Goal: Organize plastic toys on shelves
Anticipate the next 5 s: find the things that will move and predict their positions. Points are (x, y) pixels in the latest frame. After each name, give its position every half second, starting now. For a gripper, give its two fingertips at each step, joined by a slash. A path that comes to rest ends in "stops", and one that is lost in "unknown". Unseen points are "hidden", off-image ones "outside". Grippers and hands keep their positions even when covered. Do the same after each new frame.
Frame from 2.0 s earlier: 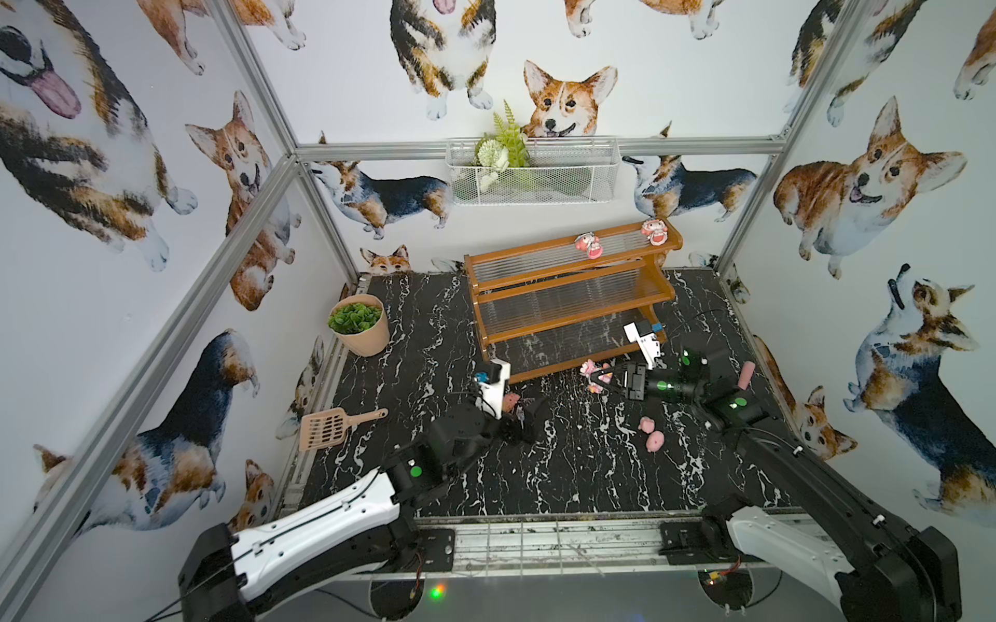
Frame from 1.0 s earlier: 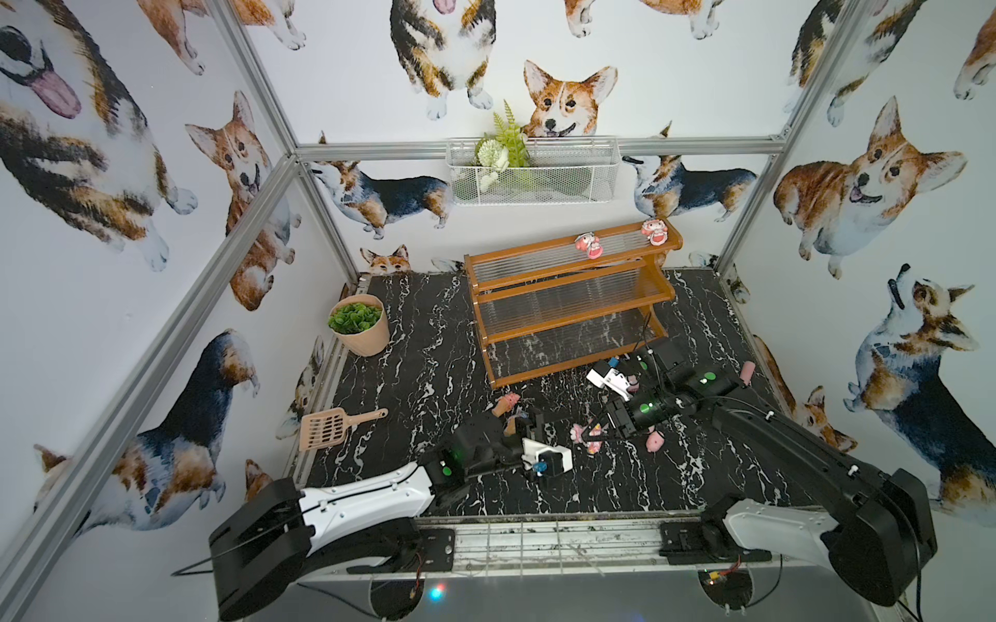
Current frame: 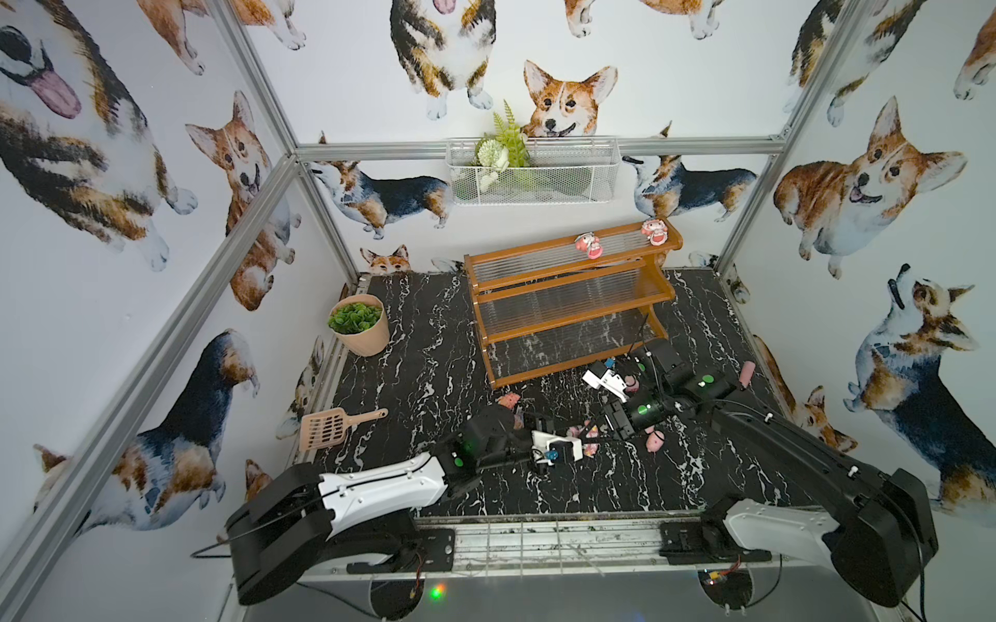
pink and white bunny figurine: (582, 439) (582, 440) (570, 418) (535, 312) hidden hidden hidden hidden hidden (492, 267) (492, 267)
left gripper: (579, 446)/(574, 432) (582, 445)/(579, 435) (570, 423)/(563, 414) (537, 320)/(529, 315) (516, 277)/(507, 274) (503, 275)/(492, 272) (498, 273)/(488, 271) (501, 272)/(484, 271) (510, 293)/(492, 286) (517, 374)/(516, 349) (504, 446)/(506, 423)
right gripper: (585, 434)/(588, 442) (587, 429)/(591, 445) (613, 390)/(618, 403) (622, 387)/(628, 407) (630, 386)/(633, 410) (637, 387)/(635, 410) (638, 387)/(635, 411) (637, 387)/(634, 411) (637, 388)/(634, 411) (636, 393)/(634, 414) (624, 404)/(621, 425)

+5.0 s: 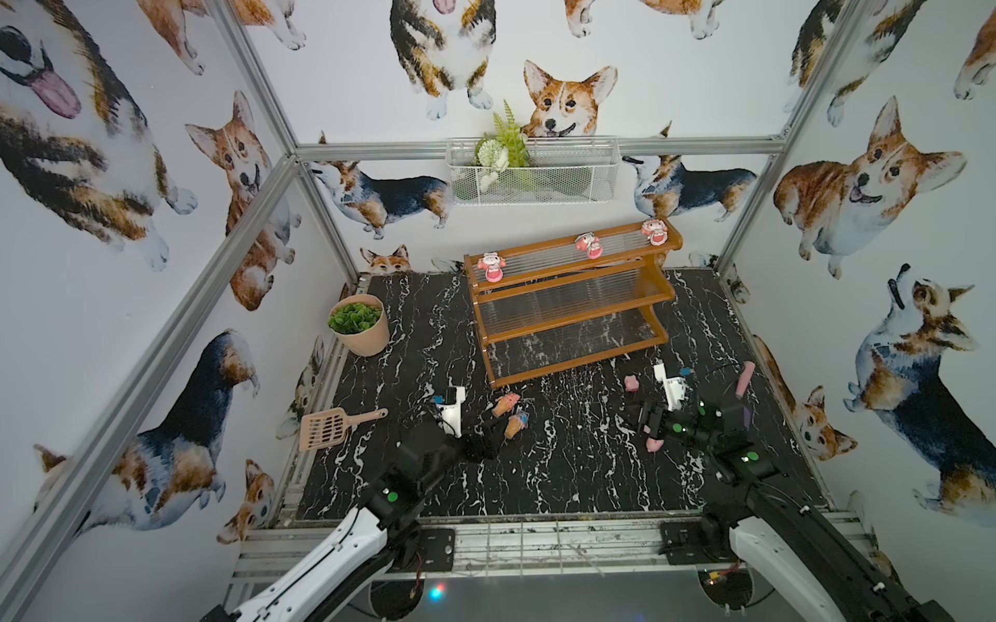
blue toy ice cream cone: (515, 423) (515, 423) hidden hidden hidden hidden hidden hidden (568, 426) (571, 429) (573, 433)
left gripper: (504, 446)/(506, 423) (495, 440)/(492, 420) (477, 429)/(469, 411) (478, 430)/(471, 411) (477, 432)/(470, 413) (476, 432)/(470, 414) (476, 432)/(470, 414) (504, 442)/(503, 421) (532, 451)/(537, 428) (550, 449)/(553, 425) (567, 447)/(569, 422)
right gripper: (624, 404)/(621, 425) (545, 436)/(548, 455) (493, 413)/(499, 433) (486, 417)/(496, 433) (489, 419)/(496, 430) (497, 420)/(502, 429) (507, 420)/(512, 429) (543, 425)/(543, 433) (579, 429)/(574, 437) (582, 432)/(578, 440) (585, 434)/(581, 442)

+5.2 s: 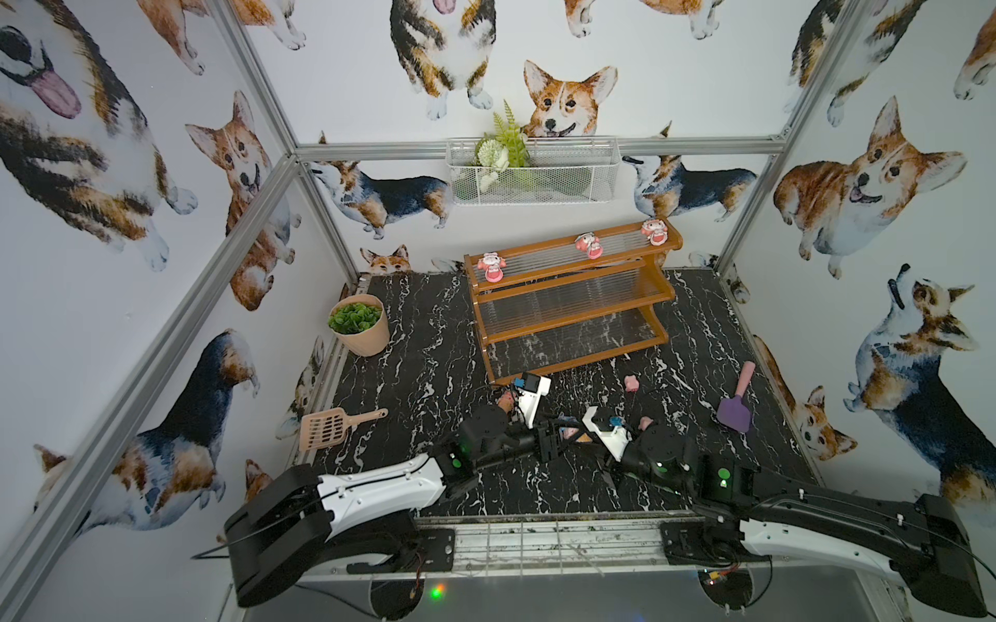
blue toy ice cream cone: (574, 434) (573, 435) (549, 423) (546, 425) (546, 424) (547, 422) (546, 417) (555, 402) (600, 359) (648, 302) (645, 280)
left gripper: (574, 446)/(576, 421) (571, 440)/(570, 426) (546, 431)/(543, 415) (543, 432)/(542, 415) (543, 431)/(542, 415) (544, 430)/(542, 414) (546, 431)/(541, 411) (536, 428)/(526, 405) (513, 419)/(501, 401) stops
right gripper: (587, 435)/(582, 443) (588, 434)/(579, 449) (582, 445)/(576, 463) (557, 425)/(549, 440) (556, 425)/(550, 435) (556, 424)/(552, 433) (556, 418)/(552, 427) (566, 404)/(562, 413) (610, 364)/(605, 371) (656, 307)/(648, 313) (652, 285)/(645, 291)

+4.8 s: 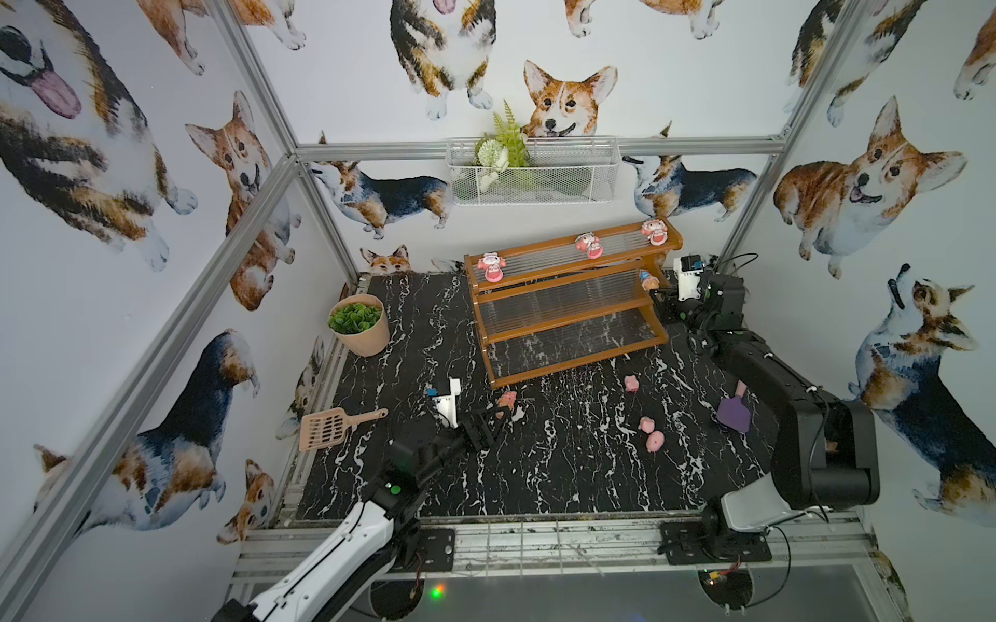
left gripper: (509, 421)/(498, 406) (509, 423)/(498, 407) (506, 424)/(495, 408) (503, 425)/(492, 409) (501, 426)/(490, 411) (504, 422)/(493, 409) (509, 417)/(498, 408) (511, 413)/(500, 407) (505, 413)/(497, 405) (486, 422)/(479, 405) (479, 427)/(473, 409)
right gripper: (657, 285)/(649, 291) (643, 285)/(637, 291) (647, 285)/(639, 291) (652, 286)/(641, 292) (658, 288)/(643, 295) (646, 331)/(635, 343) (619, 381)/(614, 399) (614, 400)/(610, 421) (597, 408)/(595, 428) (543, 419)/(543, 435) (526, 404)/(521, 418)

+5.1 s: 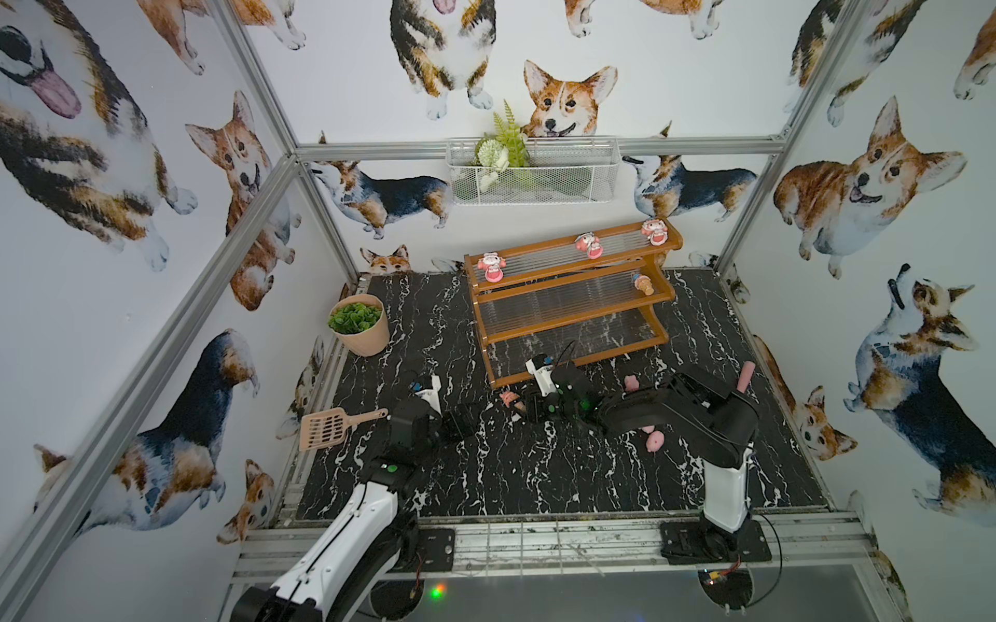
pink toy ice cream cone: (514, 403) (516, 405) (518, 407) (576, 363) (606, 305) (590, 292) stops
left gripper: (478, 428)/(472, 411) (478, 428)/(472, 411) (479, 428)/(473, 411) (497, 433)/(493, 414) (520, 443)/(518, 422) (518, 440)/(515, 419) (516, 442)/(513, 422) (515, 443)/(512, 423) (532, 456)/(533, 437) (551, 469)/(556, 452) (565, 479)/(574, 463)
right gripper: (521, 400)/(515, 414) (525, 404)/(520, 414) (529, 409)/(524, 417) (587, 368)/(581, 375) (615, 311)/(607, 317) (597, 298)/(589, 303) (593, 295)/(585, 300) (594, 295)/(584, 302) (616, 330)/(607, 342) (640, 366)/(633, 384) (660, 397)/(656, 421)

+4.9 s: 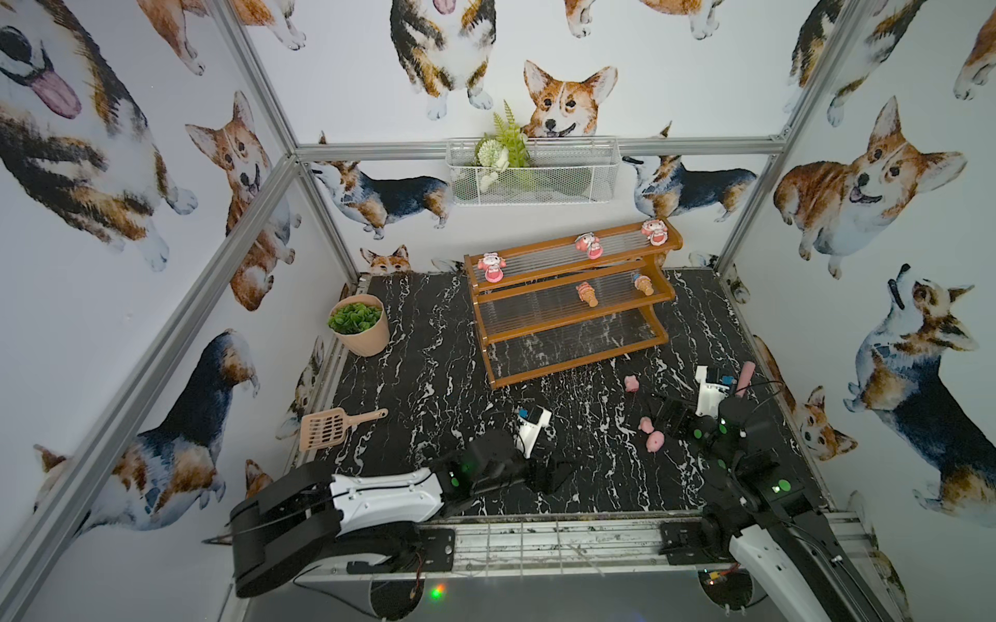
left gripper: (566, 480)/(576, 465) (556, 465)/(562, 448) (545, 451)/(549, 431) (530, 441)/(532, 419) (527, 448)/(530, 427) (522, 454)/(525, 434) (511, 453)/(513, 434) (508, 446)/(508, 428) stops
right gripper: (660, 398)/(655, 421) (662, 393)/(658, 416) (664, 387)/(661, 410) (666, 383)/(663, 406) (663, 385)/(660, 409) (660, 389)/(657, 412) (651, 395)/(653, 417) (644, 404)/(653, 423) (641, 411)/(654, 426) stops

